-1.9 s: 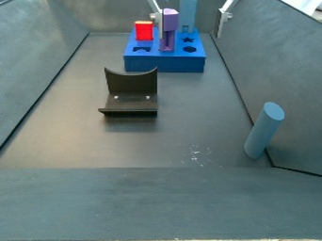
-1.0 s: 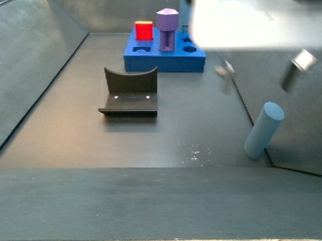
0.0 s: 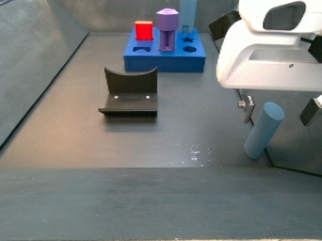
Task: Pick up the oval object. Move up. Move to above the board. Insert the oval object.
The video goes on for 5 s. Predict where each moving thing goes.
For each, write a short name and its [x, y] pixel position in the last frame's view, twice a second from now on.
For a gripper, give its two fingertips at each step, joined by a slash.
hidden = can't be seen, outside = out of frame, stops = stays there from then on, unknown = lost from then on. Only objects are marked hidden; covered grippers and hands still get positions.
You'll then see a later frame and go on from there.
light blue oval peg: [264, 131] [264, 131] [264, 131] [265, 131] [267, 129] [274, 120] [281, 111] [294, 99] [307, 87] [316, 72] hidden
gripper: [248, 119]/[301, 121] [248, 121]/[298, 122] [251, 127]/[282, 128] [255, 125]/[277, 126] [255, 128]/[277, 128] [259, 117]/[282, 117] [266, 107]/[292, 108] [279, 96]/[309, 96] [299, 71]/outside outside outside

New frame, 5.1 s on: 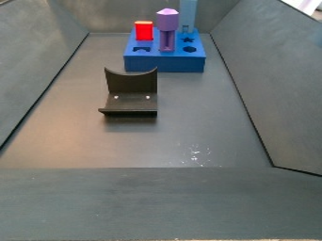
light blue oval peg: hidden [263, 4] hidden hidden hidden hidden hidden hidden hidden hidden [166, 5]

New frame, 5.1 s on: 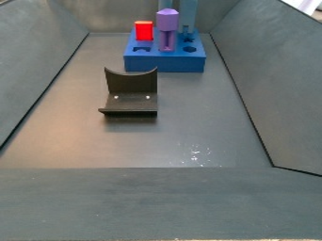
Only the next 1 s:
light blue oval peg: [166, 5] [167, 13] [171, 21]
gripper: outside [166, 9]/[168, 13] [172, 18]/[172, 22]

